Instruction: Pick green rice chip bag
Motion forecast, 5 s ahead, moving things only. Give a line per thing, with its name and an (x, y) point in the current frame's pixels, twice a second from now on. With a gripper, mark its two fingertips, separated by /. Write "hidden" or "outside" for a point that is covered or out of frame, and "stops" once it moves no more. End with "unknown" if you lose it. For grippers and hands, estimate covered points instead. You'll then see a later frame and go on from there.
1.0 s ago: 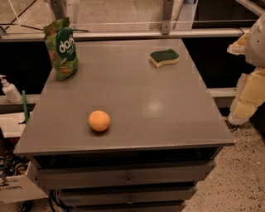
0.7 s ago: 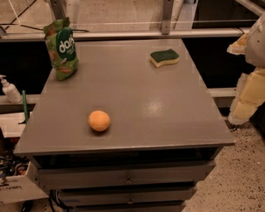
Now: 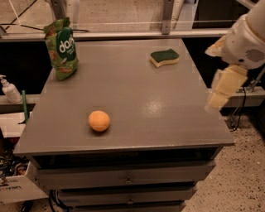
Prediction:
robot gripper: (210, 110)/(207, 52) (179, 98)/(180, 52) (157, 85)/(161, 46) (144, 81)/(150, 45) (139, 84)/(145, 47) (127, 83)/(136, 48) (109, 75)/(124, 43) (91, 68)/(110, 38) (75, 63)/(94, 36) (61, 63)/(78, 37) (48, 61)/(63, 38)

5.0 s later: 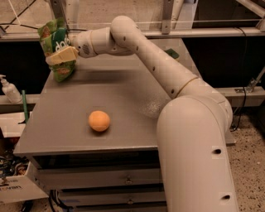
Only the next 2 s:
green rice chip bag: (58, 50) (58, 50) (64, 50) (75, 41) (93, 33)
robot gripper: (48, 61)/(63, 38) (50, 58)/(59, 43) (56, 53)/(60, 45) (68, 43)/(72, 35) (87, 34)/(91, 26)

